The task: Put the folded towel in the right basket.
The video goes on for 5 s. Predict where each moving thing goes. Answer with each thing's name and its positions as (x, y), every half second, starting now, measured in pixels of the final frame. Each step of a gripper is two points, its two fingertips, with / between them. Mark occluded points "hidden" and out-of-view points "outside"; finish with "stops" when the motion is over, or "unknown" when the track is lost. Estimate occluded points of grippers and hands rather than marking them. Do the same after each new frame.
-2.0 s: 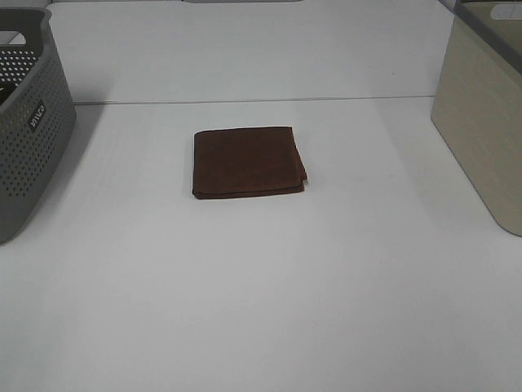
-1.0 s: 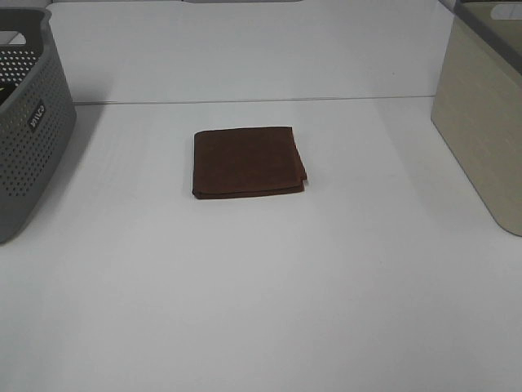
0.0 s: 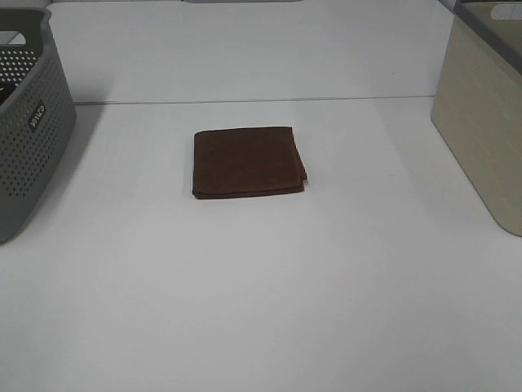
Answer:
black robot gripper: outside outside outside outside outside outside (385, 54)/(429, 65) (308, 120)/(347, 133) (291, 150)/(325, 166) (265, 156)/(298, 165) (276, 161)/(285, 161)

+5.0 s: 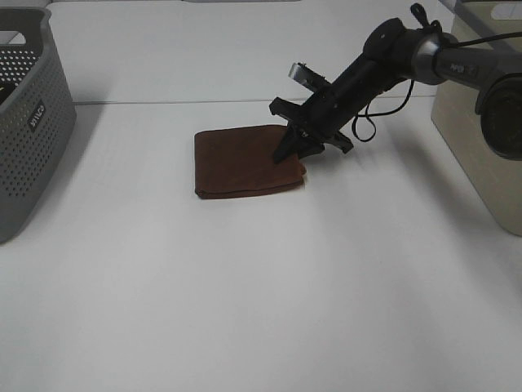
folded brown towel: (249, 161) (291, 112) hidden (511, 2) hidden hidden hidden hidden hidden hidden hidden
black robot gripper: (276, 161)/(285, 161) (298, 96)/(304, 96) outside outside outside outside outside outside outside outside outside

